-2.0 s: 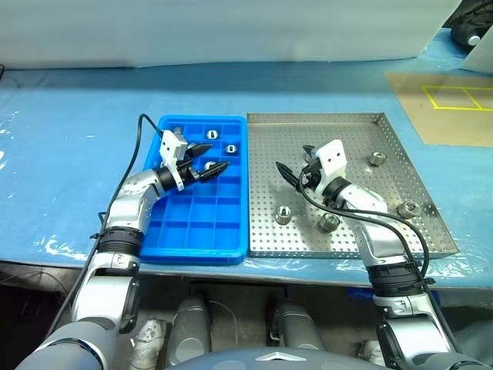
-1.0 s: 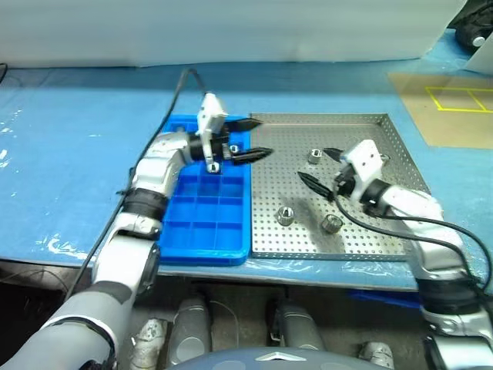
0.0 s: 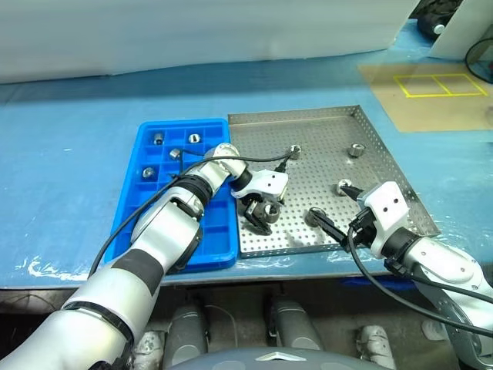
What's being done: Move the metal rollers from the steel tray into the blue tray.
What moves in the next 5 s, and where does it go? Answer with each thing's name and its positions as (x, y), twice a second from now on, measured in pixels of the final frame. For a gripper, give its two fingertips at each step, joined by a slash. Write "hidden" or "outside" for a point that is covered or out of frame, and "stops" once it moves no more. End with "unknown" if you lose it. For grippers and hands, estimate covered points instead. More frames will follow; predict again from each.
metal roller: (270, 212) (270, 213) (270, 211) (262, 179) (214, 177) (163, 200) (163, 197) (171, 195) hidden hidden (147, 214)
metal roller: (314, 217) (313, 216) (311, 215) (311, 214) (323, 220) (339, 228) (336, 227) (336, 227) (331, 224) (326, 223) (316, 218)
metal roller: (294, 152) (293, 152) (290, 151) (289, 151) (305, 154) (326, 159) (323, 158) (323, 158) (317, 156) (310, 155) (297, 153)
metal roller: (356, 150) (354, 150) (351, 149) (350, 148) (368, 155) (393, 166) (389, 164) (389, 164) (382, 161) (375, 158) (361, 152)
metal roller: hidden hidden (384, 193) (384, 193) (401, 205) (424, 220) (420, 217) hidden (414, 213) (408, 208) hidden
left gripper: (283, 204)/(271, 233) (279, 208)/(272, 227) (278, 207)/(273, 225) (272, 174)/(265, 191) (224, 171)/(219, 189) (171, 192)/(169, 211) (171, 189)/(167, 208) (180, 184)/(180, 206) (217, 175)/(218, 204) (264, 166)/(265, 197) (296, 174)/(296, 204)
right gripper: (340, 187)/(311, 210) (348, 187)/(316, 210) (333, 199)/(304, 224) (320, 190)/(295, 216) (293, 175)/(275, 204) (262, 163)/(251, 197) (263, 170)/(253, 203) (270, 169)/(257, 202) (293, 172)/(275, 202) (319, 174)/(295, 202) (340, 181)/(312, 206)

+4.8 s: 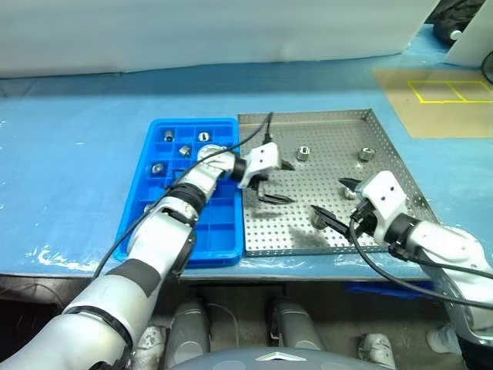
metal roller: (151, 210) (140, 219) (129, 227) (120, 234) (119, 234) hidden hidden (169, 203) (168, 203) (156, 210) (137, 222)
metal roller: (320, 220) (310, 216) (300, 211) (292, 208) (279, 183) (218, 160) (202, 169) (193, 178) (192, 184) (181, 189) (162, 196)
metal roller: (350, 192) (338, 186) (326, 181) (317, 177) (317, 176) hidden hidden hidden hidden hidden (328, 179)
metal roller: (303, 153) (290, 152) (276, 150) (266, 149) hidden (286, 150) (310, 155) (324, 157) (322, 157) (308, 154) hidden
metal roller: (367, 154) (351, 149) (336, 144) (324, 140) (324, 140) (346, 146) (374, 157) (391, 163) (388, 163) (373, 156) (348, 147)
metal roller: hidden hidden hidden (358, 180) (358, 180) (381, 190) (406, 207) (421, 217) (420, 215) (406, 206) hidden
left gripper: (295, 170)/(294, 201) (298, 182)/(298, 208) (301, 194)/(303, 215) (304, 203)/(307, 220) (293, 177)/(295, 193) (232, 151)/(235, 168) (215, 160)/(219, 176) (205, 162)/(210, 181) (227, 140)/(238, 164) (277, 134)/(291, 157) (299, 149)/(314, 171)
right gripper: (338, 180)/(310, 204) (343, 184)/(313, 208) (348, 188)/(316, 212) (351, 189)/(318, 213) (340, 183)/(310, 207) (303, 161)/(280, 189) (279, 164)/(263, 194) (267, 167)/(254, 199) (278, 167)/(262, 197) (308, 173)/(284, 199) (334, 179)/(304, 203)

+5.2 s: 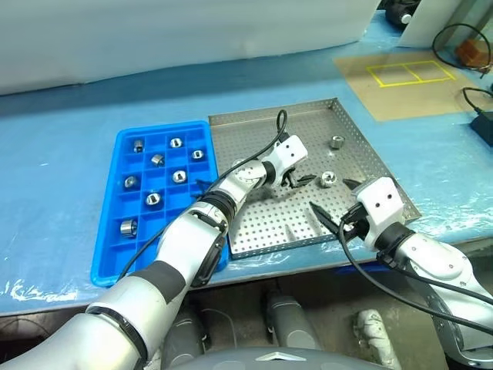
metal roller: (129, 227) (124, 230) (112, 241) (100, 254) (92, 265) hidden hidden hidden hidden (176, 200) (173, 200)
metal roller: (153, 200) (148, 202) (136, 210) (122, 220) (113, 228) hidden hidden hidden hidden (201, 180) (198, 181)
metal roller: (328, 179) (322, 177) (308, 172) (295, 170) (286, 170) (278, 160) (269, 148) (260, 135) (226, 171) (195, 214) (181, 219)
metal roller: hidden (273, 147) (257, 146) (243, 146) (234, 147) (243, 147) (255, 147) (268, 147) (304, 154) (334, 160) (329, 160)
metal roller: (337, 143) (330, 140) (313, 136) (297, 133) (287, 131) (297, 133) (311, 136) (325, 139) (367, 155) (401, 168) (398, 169)
metal roller: hidden (364, 181) (349, 173) (334, 168) (324, 164) hidden hidden hidden hidden (431, 224) (428, 224)
left gripper: (302, 153)/(317, 176) (302, 150)/(320, 173) (297, 151)/(313, 172) (293, 158)/(298, 179) (290, 160)/(297, 177) (280, 151)/(285, 166) (269, 139)/(274, 156) (257, 126)/(263, 145) (223, 163)/(231, 181) (193, 205)/(200, 224) (180, 211)/(186, 230)
right gripper: (342, 180)/(310, 202) (364, 166)/(327, 183) (369, 183)/(329, 197) (373, 194)/(332, 208) (379, 196)/(337, 208) (356, 183)/(319, 199) (327, 166)/(296, 187) (298, 150)/(273, 176) (263, 149)/(245, 178) (236, 150)/(223, 181) (236, 171)/(233, 206)

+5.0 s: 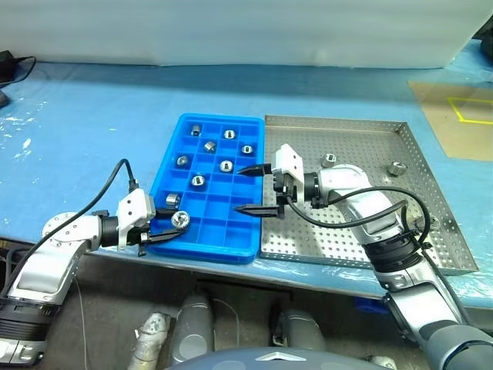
metal roller: (173, 200) (172, 201) (172, 201) (170, 202) (165, 205) (160, 207) (160, 206) (158, 206) (161, 205) (164, 203) (167, 202)
metal roller: (180, 220) (181, 220) (187, 227) (187, 232) (182, 234) (178, 234) (179, 234) (176, 234) (179, 233) (182, 232) (183, 232)
metal roller: (329, 160) (329, 160) (329, 161) (330, 161) hidden (314, 156) (315, 157) (296, 156) (271, 164) (253, 175) (237, 187)
metal roller: (398, 169) (398, 169) (397, 168) (398, 169) hidden (381, 160) (382, 161) (379, 160) (383, 162) (388, 164) (391, 166)
metal roller: (428, 224) (428, 224) (428, 223) (429, 224) hidden (412, 212) (413, 213) (411, 211) (414, 214) (419, 217) (423, 220)
left gripper: (180, 211)/(185, 230) (181, 211)/(187, 232) (190, 204)/(193, 232) (214, 171)/(223, 201) (242, 148)/(253, 177) (246, 152)/(258, 181) (245, 152)/(256, 182) (228, 150)/(240, 179) (220, 152)/(233, 181) (216, 156)/(228, 185) (216, 159)/(226, 188)
right gripper: (236, 172)/(233, 208) (236, 169)/(232, 205) (238, 167)/(232, 202) (277, 145)/(262, 173) (317, 129)/(293, 145) (312, 148)/(293, 156) (315, 151)/(300, 157) (296, 150)/(281, 157) (276, 145)/(262, 157) (265, 144)/(252, 160) (262, 142)/(250, 160)

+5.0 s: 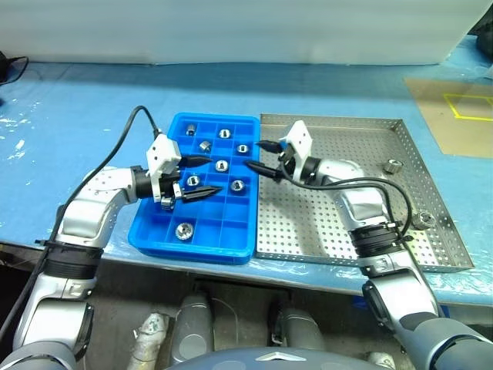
metal roller: (167, 202) hidden hidden hidden hidden (153, 209) (159, 204) (164, 202) (169, 200) (172, 198) (168, 200)
metal roller: (193, 181) hidden hidden hidden hidden (178, 187) (186, 183) (190, 182) stops
metal roller: (184, 231) (170, 238) (168, 239) (169, 238) (170, 238) (172, 238) (177, 234) (181, 231) (185, 229) (188, 228) (177, 234)
metal roller: (237, 187) hidden hidden hidden hidden (226, 187) (232, 186) hidden hidden hidden (240, 185)
metal roller: (393, 166) (371, 156) (367, 155) (368, 155) (367, 155) (301, 121) (246, 179) (235, 189) (224, 199) (218, 205) (207, 207)
metal roller: (423, 220) hidden hidden hidden hidden (408, 208) hidden hidden hidden (427, 224) (422, 220)
left gripper: (213, 160)/(223, 188) (257, 156)/(264, 185) (267, 162)/(272, 192) (266, 164)/(272, 194) (265, 163)/(270, 193) (221, 149)/(229, 179) (188, 182)/(194, 214) (183, 178)/(191, 209) (179, 174)/(188, 205) (185, 165)/(195, 195) (242, 160)/(248, 191)
right gripper: (255, 143)/(243, 162) (365, 134)/(348, 136) (368, 142)/(353, 149) (368, 145)/(355, 155) (367, 145)/(355, 155) (296, 113)/(281, 120) (230, 174)/(227, 190) (219, 178)/(217, 197) (209, 182)/(207, 205) (221, 169)/(215, 192) (304, 147)/(287, 163)

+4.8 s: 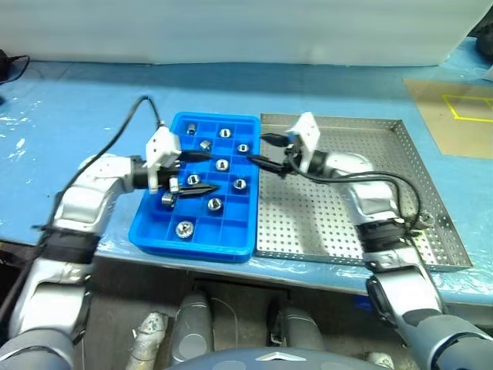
metal roller: (168, 200) hidden (135, 220) (144, 216) hidden (143, 218) (159, 210) (173, 203) (174, 201) (168, 201) (161, 203)
metal roller: (193, 180) hidden (159, 194) hidden hidden (167, 193) (184, 187) (199, 183) (200, 181) (198, 180) hidden
metal roller: (184, 229) (166, 241) hidden (168, 244) (170, 244) (166, 245) (178, 239) (190, 232) (191, 230) (185, 231) (179, 232)
metal roller: (240, 185) hidden hidden hidden hidden (216, 190) (231, 188) (244, 187) (245, 188) (239, 187) (232, 187)
metal roller: (215, 205) (196, 210) hidden (196, 214) (200, 214) (196, 215) (209, 212) (222, 208) (222, 207) (216, 207) (210, 208)
metal roller: (422, 220) hidden (381, 193) (388, 197) (391, 199) (347, 161) (279, 178) (246, 214) (244, 230) (237, 236) (230, 235)
left gripper: (212, 156)/(220, 187) (287, 167)/(289, 199) (295, 176)/(296, 207) (284, 178)/(285, 209) (281, 179)/(283, 209) (249, 168)/(250, 198) (213, 181)/(216, 214) (195, 194)/(201, 230) (201, 187)/(209, 222) (215, 169)/(226, 199) (224, 154)/(237, 179)
right gripper: (259, 136)/(246, 156) (373, 163)/(347, 173) (391, 185)/(369, 188) (391, 189)/(368, 192) (394, 191)/(377, 193) (346, 152)/(329, 159) (271, 170)/(265, 185) (232, 209)/(235, 227) (238, 195)/(238, 220) (263, 161)/(252, 187) (289, 144)/(267, 161)

